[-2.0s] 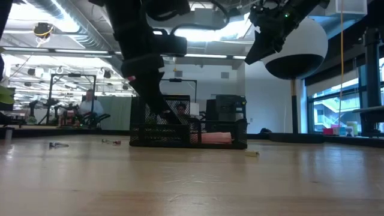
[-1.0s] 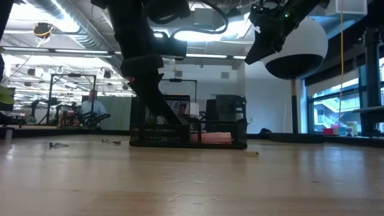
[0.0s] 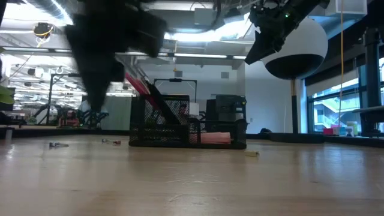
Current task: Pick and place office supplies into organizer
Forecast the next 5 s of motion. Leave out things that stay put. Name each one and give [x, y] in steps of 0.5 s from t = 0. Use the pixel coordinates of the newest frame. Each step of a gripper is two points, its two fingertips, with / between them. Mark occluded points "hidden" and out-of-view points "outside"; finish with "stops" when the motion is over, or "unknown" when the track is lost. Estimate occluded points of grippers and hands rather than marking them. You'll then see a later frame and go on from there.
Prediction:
robot's left gripper: [96, 112]/[93, 105] [7, 111]/outside outside [5, 109]/outside outside outside [2, 119]/outside [18, 115]/outside [25, 108]/outside outside outside
robot's right gripper: [245, 62]/[247, 63] [243, 59]/[244, 61] [240, 57]/[242, 58] stops

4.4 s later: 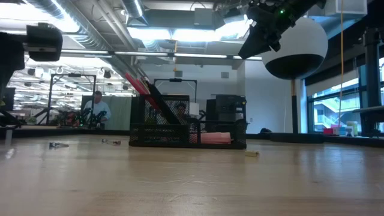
robot's left gripper: outside [1, 118]/outside outside outside outside outside outside outside outside outside [118, 103]/[112, 103]

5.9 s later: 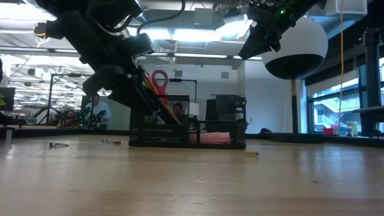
yellow pencil: [164, 104] [164, 104] [161, 105] [156, 106] stops
robot's left gripper: [153, 113]/[152, 114] [153, 113]/[151, 115] [154, 112]/[153, 114] [155, 71]/[154, 71] [124, 37]/[122, 33] [114, 32]/[113, 28] [114, 38]/[114, 35] stops
robot's right gripper: [239, 56]/[242, 58] [239, 56]/[242, 58] [239, 56]/[242, 58] [236, 49]/[237, 53] [223, 16]/[222, 21] [246, 31]/[237, 44] [272, 103]/[245, 103] [266, 102]/[240, 104] [262, 129]/[233, 123] [261, 155]/[232, 146] [259, 160]/[240, 154]

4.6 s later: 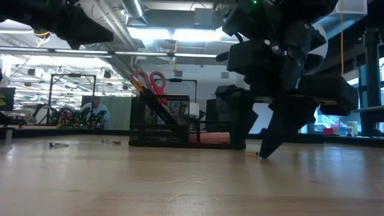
yellow binder clip: [252, 154] [252, 154] [254, 154] [236, 138] [189, 96] [169, 91] [166, 109] [167, 122] [166, 127] [166, 137] [166, 137]
robot's right gripper: [261, 158]/[234, 150] [262, 161]/[244, 156] [264, 162]/[253, 159] [261, 161]/[252, 159] [195, 110]/[192, 109] [163, 74]/[163, 75] [165, 109]/[165, 108] [169, 119]/[169, 118] [171, 120]/[171, 119] [171, 120]/[172, 119] [178, 119]/[180, 118]

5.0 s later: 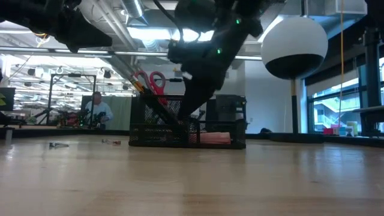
robot's left gripper: [113, 44]/[113, 42] [112, 47]/[112, 44] [112, 46]/[112, 43] [112, 46]/[112, 43] [112, 46]/[112, 44] [112, 48]/[112, 45] [109, 55]/[109, 52] stops
robot's right gripper: [178, 119]/[180, 118] [228, 91]/[225, 94] [290, 69]/[278, 71] outside outside outside outside outside outside outside outside/[369, 130]

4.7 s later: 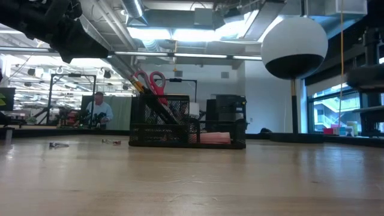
small dark binder clip: hidden hidden [193, 73] [174, 94] [169, 124] hidden hidden hidden hidden hidden hidden
robot's left gripper: [108, 56]/[109, 54] [108, 57]/[108, 54] [108, 58]/[108, 56] [108, 58]/[108, 56] [108, 58]/[108, 56] [108, 58]/[108, 56] [108, 58]/[108, 56] [108, 58]/[108, 56] [107, 57]/[107, 56] [109, 79]/[108, 75] [104, 112]/[101, 112]
robot's right gripper: outside [310, 112]/[300, 110] [186, 63]/[187, 64] [171, 89]/[172, 89] [171, 117]/[173, 116] [173, 118]/[175, 117] [172, 118]/[175, 117] [172, 118]/[175, 116] [190, 82]/[192, 83] [239, 48]/[239, 52] [245, 49]/[245, 52]

